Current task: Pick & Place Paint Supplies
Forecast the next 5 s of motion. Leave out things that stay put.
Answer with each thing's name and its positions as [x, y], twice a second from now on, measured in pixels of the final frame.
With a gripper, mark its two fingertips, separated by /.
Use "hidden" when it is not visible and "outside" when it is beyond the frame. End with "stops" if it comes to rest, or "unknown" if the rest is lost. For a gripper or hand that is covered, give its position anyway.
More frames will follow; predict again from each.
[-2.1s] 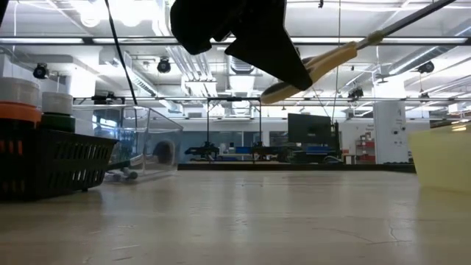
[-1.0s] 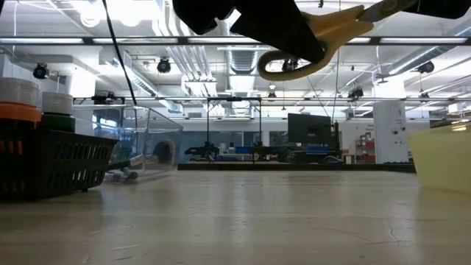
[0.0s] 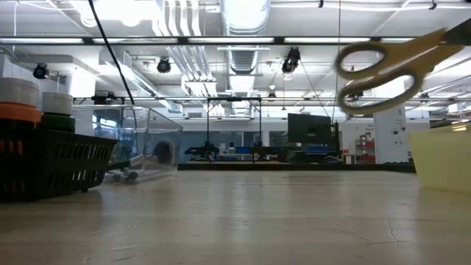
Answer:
robot's left gripper: outside outside outside outside outside outside outside [147, 42]/[140, 36] [126, 53]/[117, 48] [120, 74]/[112, 70] [114, 80]/[108, 77]

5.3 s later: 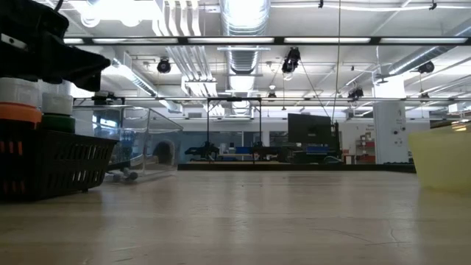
robot's right gripper: outside outside outside outside outside outside outside [335, 8]/[305, 15] [379, 43]/[349, 45] [380, 67]/[357, 71] [403, 68]/[375, 74]

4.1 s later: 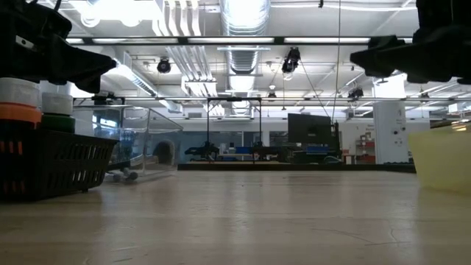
robot's right gripper: [373, 55]/[349, 56] [382, 67]/[359, 71] [416, 65]/[383, 72] [433, 56]/[397, 60] [427, 57]/[394, 55] stops

